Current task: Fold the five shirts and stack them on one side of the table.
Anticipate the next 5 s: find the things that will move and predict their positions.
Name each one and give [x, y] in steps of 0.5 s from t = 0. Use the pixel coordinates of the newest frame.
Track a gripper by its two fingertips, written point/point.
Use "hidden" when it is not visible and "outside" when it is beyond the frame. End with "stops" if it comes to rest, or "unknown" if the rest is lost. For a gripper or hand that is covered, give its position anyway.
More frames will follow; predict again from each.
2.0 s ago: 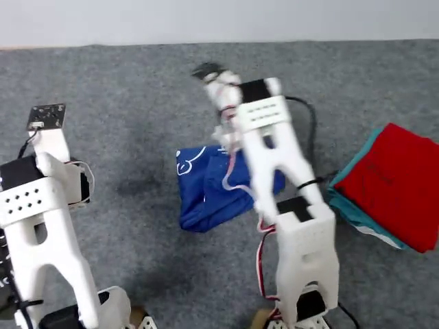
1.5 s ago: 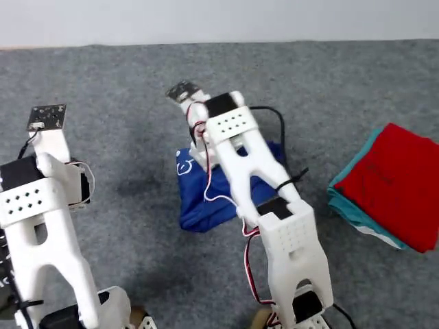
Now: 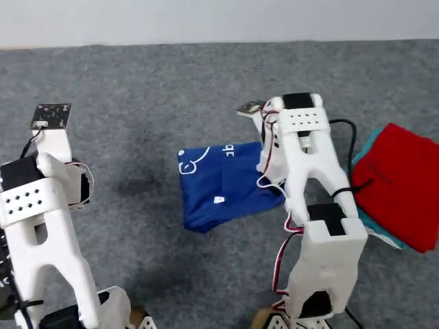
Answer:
right gripper: [271, 187]/[278, 184] [247, 184]/[254, 179] [228, 176]/[236, 172] [229, 178]/[236, 173] [230, 175]/[237, 170] [217, 170]/[224, 165] [228, 175]/[235, 171] [248, 181]/[255, 177] [261, 194]/[268, 189] stops

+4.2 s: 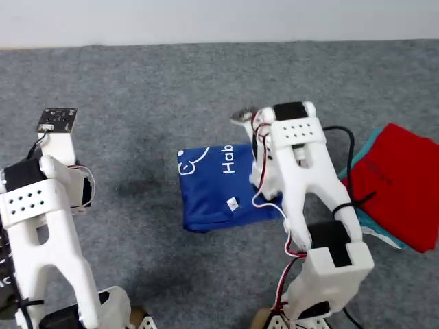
blue shirt with white print: [233, 185] [233, 185] [233, 185] [233, 185] [233, 185] [234, 186] [235, 187] [230, 195] [230, 195] [234, 196] [233, 196]
left gripper: [79, 201]/[67, 202] [78, 200]/[66, 202] [78, 200]/[66, 201] [78, 200]/[66, 201] [77, 199]/[65, 201] [74, 199]/[61, 201] [70, 199]/[58, 201] [57, 200]/[45, 202] stops
right gripper: [266, 199]/[273, 195] [264, 195]/[271, 190] [262, 196]/[269, 191] [261, 198]/[268, 193] [257, 201]/[263, 196] [239, 208]/[246, 204] [222, 216]/[229, 211] [193, 239]/[199, 233] [215, 215]/[222, 210] [239, 226]/[246, 222] [254, 195]/[261, 191]

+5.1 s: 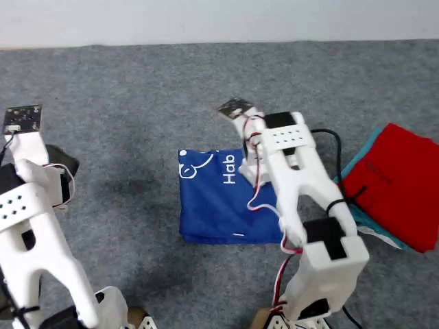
blue shirt with white print: [233, 196] [230, 193] [230, 193] [230, 193] [229, 190] [229, 188] [230, 187] [232, 183] [238, 175] [253, 151] [253, 150]
left gripper: [56, 200]/[44, 202] [48, 204]/[36, 206] [55, 215]/[42, 218] [57, 217]/[44, 220] stops
right gripper: [257, 186]/[263, 182] [247, 163]/[254, 160] [250, 156]/[258, 155] [259, 155]/[267, 154] [253, 151]/[261, 150] [249, 159]/[258, 158] [246, 166]/[255, 166] [250, 168]/[259, 167] [258, 163]/[266, 161] [271, 141]/[282, 136] [266, 132]/[284, 130]

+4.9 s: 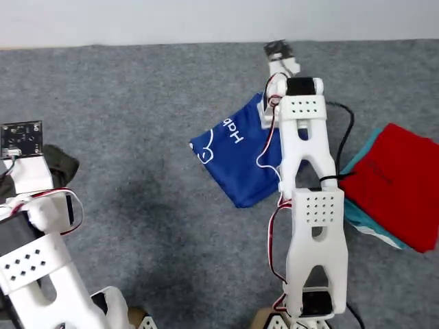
blue shirt with white print: [253, 150] [253, 150] [253, 151] [253, 150] [262, 144] [279, 134] [310, 130] [372, 151] [386, 169] [393, 176] [395, 177]
right gripper: [270, 132]/[287, 127] [250, 135]/[272, 141] [242, 139]/[263, 151] [246, 144]/[257, 151] [260, 135]/[266, 138] [277, 118]/[284, 121] [309, 113]/[316, 116] [374, 133]/[381, 136] [397, 150]/[404, 154] [409, 160]/[416, 164] [411, 159]/[421, 165]

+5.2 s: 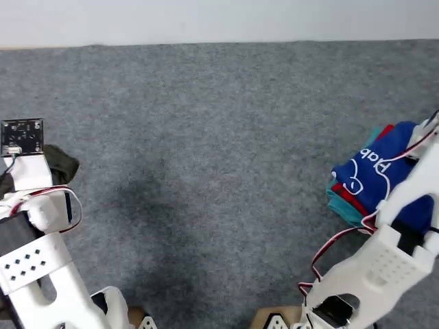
blue shirt with white print: [394, 177] [403, 176] [403, 177] [401, 178] [391, 178] [392, 175] [394, 171] [397, 173] [399, 174] [398, 175] [397, 180]
right gripper: [411, 158]/[423, 165] [426, 169]/[436, 178] [406, 166]/[418, 174] [376, 160]/[392, 165] [350, 171]/[361, 173] [393, 141]/[403, 144] [387, 147]/[396, 149] outside outside [421, 181]/[429, 184] [405, 213]/[413, 215]

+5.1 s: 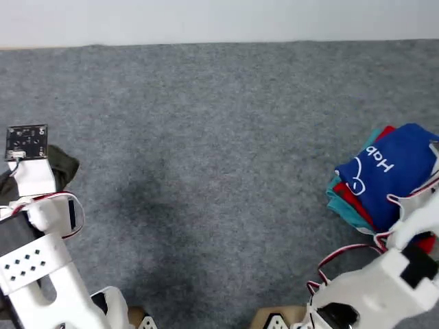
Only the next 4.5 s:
dark olive shirt: [26, 232] [26, 232] [26, 232] [26, 232] [26, 232] [26, 232] [26, 231] [23, 217] [53, 167] [140, 135]
left gripper: [60, 221]/[47, 224] [60, 221]/[47, 224] [60, 221]/[47, 224] [59, 219]/[45, 221] [43, 214]/[24, 212] [40, 195]/[19, 186] [45, 174]/[30, 164] [38, 143]/[32, 139] [72, 81]/[65, 78] [179, 63]/[172, 60]
right gripper: [401, 221]/[409, 223] [370, 186]/[379, 187] [329, 189]/[337, 189] [322, 190]/[331, 189] [320, 210]/[328, 209] [317, 226]/[325, 224] stops

